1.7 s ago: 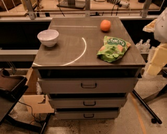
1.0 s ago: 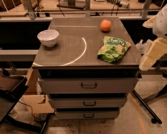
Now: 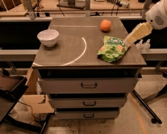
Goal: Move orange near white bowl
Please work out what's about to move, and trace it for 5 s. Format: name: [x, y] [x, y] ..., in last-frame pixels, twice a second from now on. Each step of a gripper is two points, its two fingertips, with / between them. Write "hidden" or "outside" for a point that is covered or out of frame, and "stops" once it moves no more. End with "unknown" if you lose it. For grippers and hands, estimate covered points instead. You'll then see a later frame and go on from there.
robot gripper: [125, 43]/[146, 14] [121, 38]/[144, 13] [117, 34]/[142, 13] [112, 33]/[136, 15] [107, 31]/[130, 17] [104, 28]/[125, 17] [102, 25]/[122, 17] [101, 26]/[120, 18] [99, 28]/[117, 20] [98, 28]/[116, 19] [98, 27]/[116, 19]

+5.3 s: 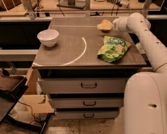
orange: [106, 25] [106, 25] [106, 25] [105, 25] [105, 25] [105, 25] [105, 25] [109, 20] [114, 13] [110, 14] [106, 14]
robot gripper: [98, 27]/[115, 19] [98, 26]/[112, 20] [99, 25]/[109, 21] [99, 24]/[107, 21] [99, 24]/[106, 21] [99, 24]/[106, 21] [99, 24]/[106, 21] [103, 19]/[110, 15] [108, 12]/[116, 8] [103, 13]/[111, 9] [98, 14]/[107, 10]

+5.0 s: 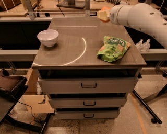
orange: [106, 14] [97, 17] [86, 21] [83, 24] [79, 28] [74, 32] [70, 36] [66, 41] [63, 44] [61, 44] [61, 45]
robot gripper: [98, 14]/[107, 10] [89, 17]/[98, 13] [79, 22]/[87, 16] [75, 24]/[85, 19] [71, 29]/[81, 22] [66, 33]/[76, 26] [62, 38]/[72, 31] [58, 43]/[68, 35] [55, 46]/[65, 37] [54, 46]/[64, 38] [53, 48]/[63, 39]

